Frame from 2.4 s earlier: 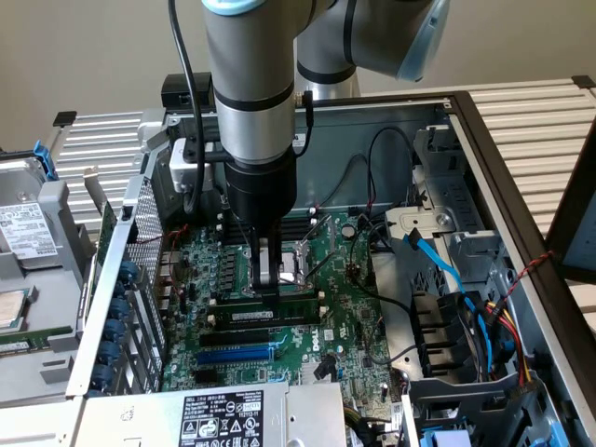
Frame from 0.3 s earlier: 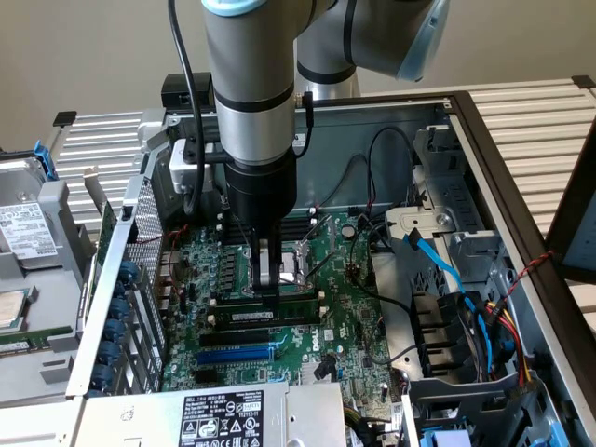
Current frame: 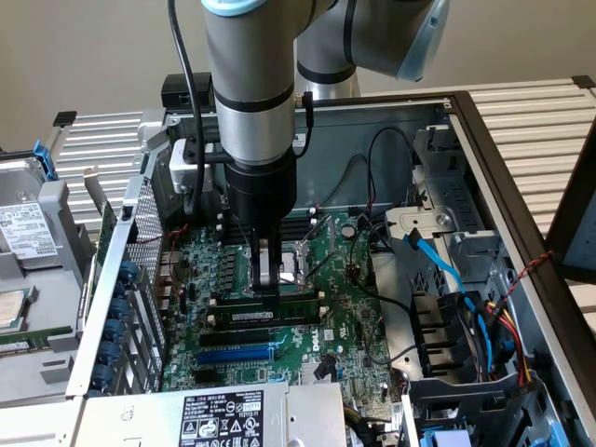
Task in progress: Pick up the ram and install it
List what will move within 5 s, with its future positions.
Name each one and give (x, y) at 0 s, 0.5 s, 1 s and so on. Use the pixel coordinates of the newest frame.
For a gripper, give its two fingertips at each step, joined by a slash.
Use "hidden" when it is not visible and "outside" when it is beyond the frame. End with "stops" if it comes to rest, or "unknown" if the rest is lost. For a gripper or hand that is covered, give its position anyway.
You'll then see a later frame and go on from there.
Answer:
black robot gripper: (270, 305)/(270, 302) (270, 305)/(270, 302) (270, 305)/(270, 302) (270, 307)/(270, 304) (270, 307)/(270, 304) (270, 307)/(270, 304) (270, 304)/(270, 301) (270, 300)/(270, 297) (269, 297)/(269, 293) (269, 293)/(269, 289) (269, 291)/(269, 287)

